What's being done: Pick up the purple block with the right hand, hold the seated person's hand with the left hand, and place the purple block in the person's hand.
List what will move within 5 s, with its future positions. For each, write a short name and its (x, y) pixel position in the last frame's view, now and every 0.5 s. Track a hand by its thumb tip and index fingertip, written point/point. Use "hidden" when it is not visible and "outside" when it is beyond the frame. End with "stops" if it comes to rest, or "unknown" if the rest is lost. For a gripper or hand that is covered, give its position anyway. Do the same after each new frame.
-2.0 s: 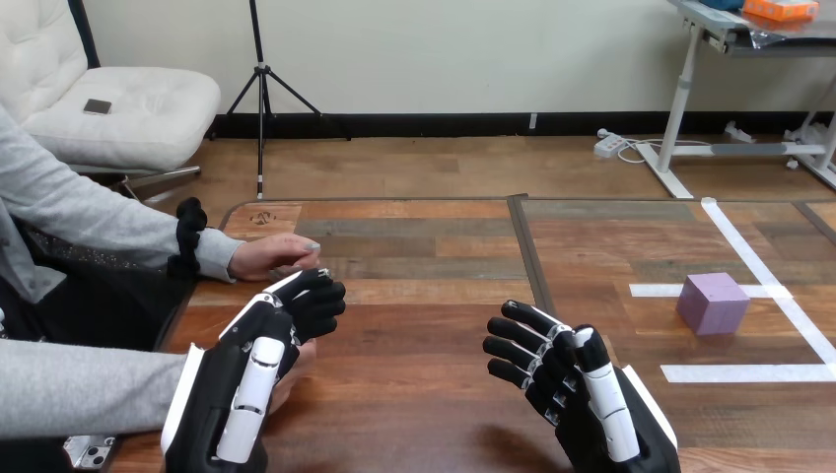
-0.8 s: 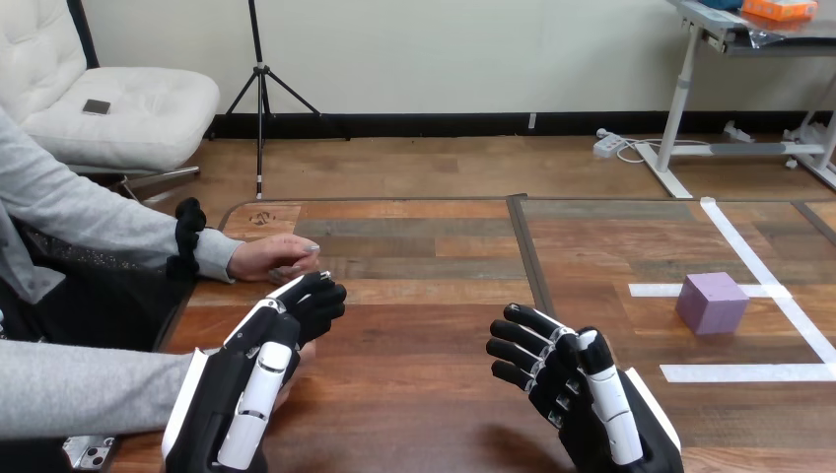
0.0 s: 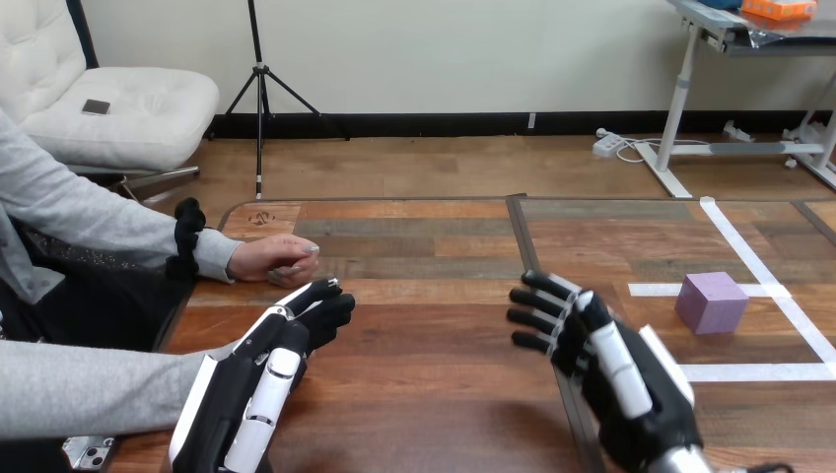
right robot hand: (587, 294)/(524, 277) (602, 257)/(547, 243) (623, 232)/(577, 222) (644, 206)/(607, 200) (659, 191)/(638, 185) (673, 179)/(671, 172) (687, 166)/(703, 158) (697, 172)/(723, 167) (693, 194)/(733, 188) (690, 213)/(746, 206) (677, 231)/(746, 216)

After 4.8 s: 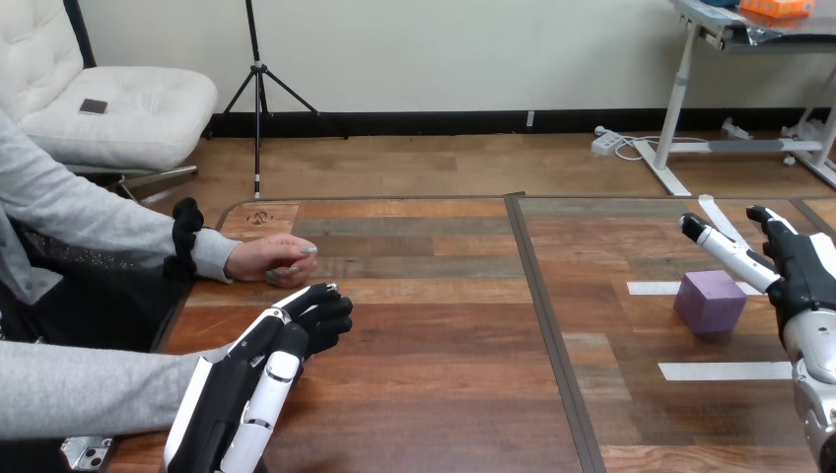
purple block: (712, 303) (712, 303) (712, 303) (710, 302) (707, 302) (705, 302) (696, 309) (686, 318) (684, 322) stops
left robot hand: (295, 328)/(336, 287) (297, 328)/(337, 288) (298, 328)/(338, 289) (299, 329)/(340, 291) (294, 327)/(337, 290) (286, 326)/(335, 291) (284, 325)/(336, 292) (284, 324)/(338, 293) (288, 325)/(343, 296) (289, 325)/(345, 299) (288, 325)/(347, 303)
right robot hand: (684, 220)/(748, 212) (665, 247)/(743, 223) (648, 273)/(734, 234) (639, 292)/(723, 243) (636, 304)/(716, 250) (638, 314)/(709, 255) (639, 316)/(698, 259) (639, 317)/(686, 264) (637, 324)/(679, 273) (637, 325)/(676, 276) (637, 329)/(675, 282)

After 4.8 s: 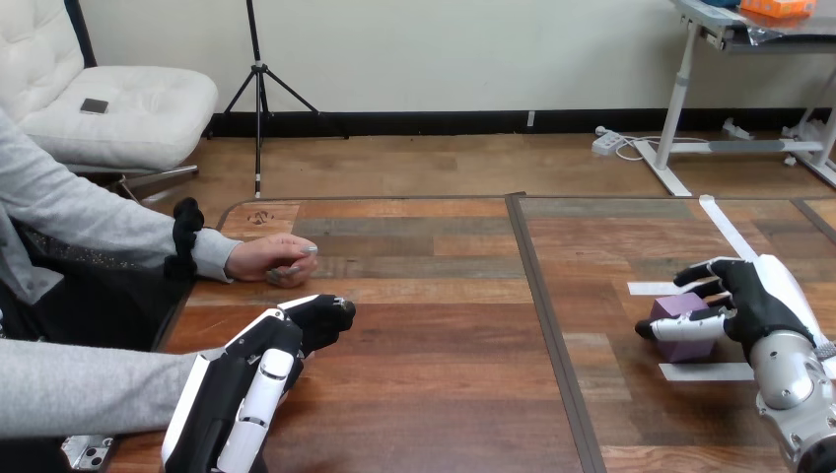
purple block: (682, 327) (681, 329) (680, 331) (679, 333) (677, 334) (675, 334) (673, 327) (670, 314) (669, 293) (670, 263) (670, 237)
left robot hand: (289, 325)/(346, 302) (288, 324)/(348, 305) (288, 323)/(350, 307) (287, 322)/(351, 310) (285, 321)/(350, 310) (283, 319)/(348, 311) (281, 319)/(346, 311) (278, 319)/(345, 312) (276, 319)/(340, 312) (274, 318)/(332, 311) (275, 319)/(327, 310)
right robot hand: (637, 328)/(675, 280) (636, 332)/(674, 285) (635, 335)/(673, 290) (633, 339)/(672, 294) (632, 340)/(669, 296) (630, 341)/(666, 297) (629, 332)/(665, 291) (628, 316)/(664, 279) (632, 292)/(669, 260) (646, 253)/(682, 232) (658, 220)/(691, 209)

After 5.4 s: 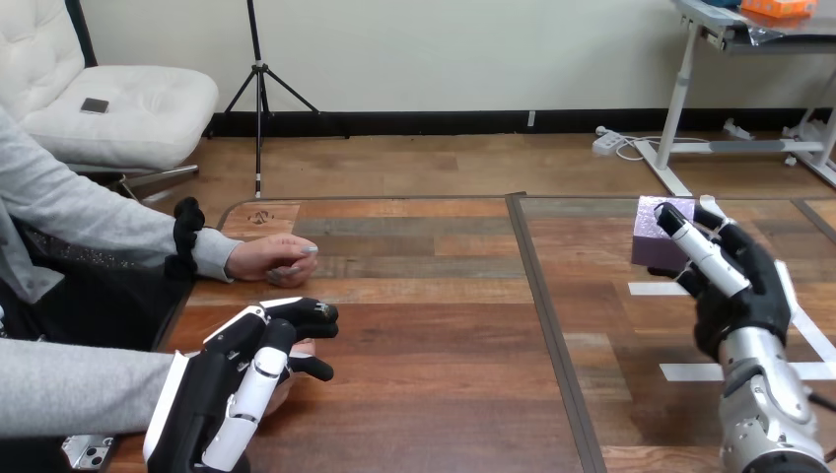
purple block: (662, 234) (652, 246) (647, 253) (643, 257) (632, 266) (624, 273) stops
left robot hand: (281, 323)/(333, 314) (274, 318)/(321, 306) (227, 298)/(268, 277) (202, 283)/(211, 242) (193, 274)/(177, 214) (205, 285)/(165, 196) (234, 319)/(182, 197) (240, 338)/(202, 207) (246, 357)/(222, 217) (239, 379)/(228, 244) (232, 401)/(234, 272)
right robot hand: (660, 210)/(687, 209) (654, 222)/(679, 226) (649, 229)/(674, 233) (646, 232)/(671, 237) (637, 239)/(659, 248) (631, 245)/(651, 257) stops

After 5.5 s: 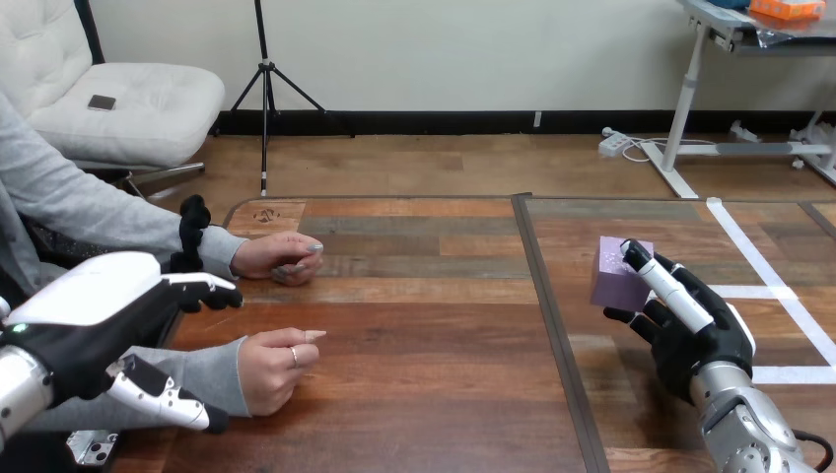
purple block: (622, 274) (626, 273) (630, 267) (634, 265) (638, 263) stops
left robot hand: (225, 423)/(240, 299) (225, 410)/(243, 290) (230, 401)/(240, 281) (237, 403)/(247, 283) (244, 404)/(254, 285) (251, 409)/(261, 292) (253, 419)/(264, 306) (247, 428)/(261, 318) (236, 434)/(250, 323) (225, 439)/(240, 328) (219, 436)/(240, 323)
right robot hand: (627, 247)/(648, 256) (630, 244)/(652, 253) (635, 239)/(656, 248) (640, 238)/(660, 246) (645, 236)/(665, 243) stops
person's right hand: (324, 333)/(311, 359) (323, 333)/(311, 359) (323, 333)/(311, 359) (324, 334)/(311, 360) (326, 335)/(312, 360) (326, 336)/(312, 361) (327, 337)/(313, 361) (331, 342)/(316, 364) (341, 351)/(325, 370) (351, 361)/(333, 376) (354, 365)/(336, 379)

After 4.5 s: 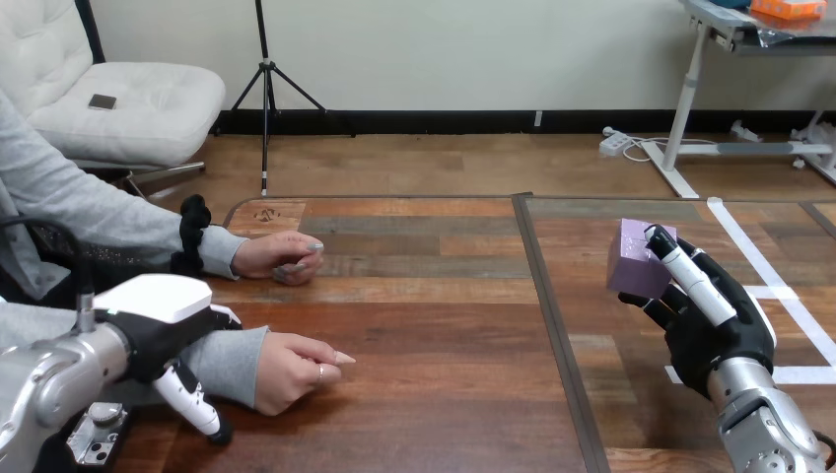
left robot hand: (225, 439)/(240, 328) (219, 436)/(240, 323) (213, 436)/(229, 323) (220, 430)/(235, 320) (227, 423)/(241, 317) (243, 402)/(249, 314) (253, 392)/(255, 310) (263, 388)/(259, 308) (265, 391)/(260, 312) (266, 388)/(257, 310) (269, 383)/(256, 304)
person's right hand: (351, 361)/(333, 376) (354, 365)/(336, 379) (357, 362)/(338, 378) (358, 359)/(340, 375) (359, 357)/(341, 373) (363, 354)/(345, 371) (368, 348)/(351, 363) (375, 337)/(357, 355) (372, 325)/(362, 348) (371, 315)/(380, 335) (372, 308)/(385, 328)

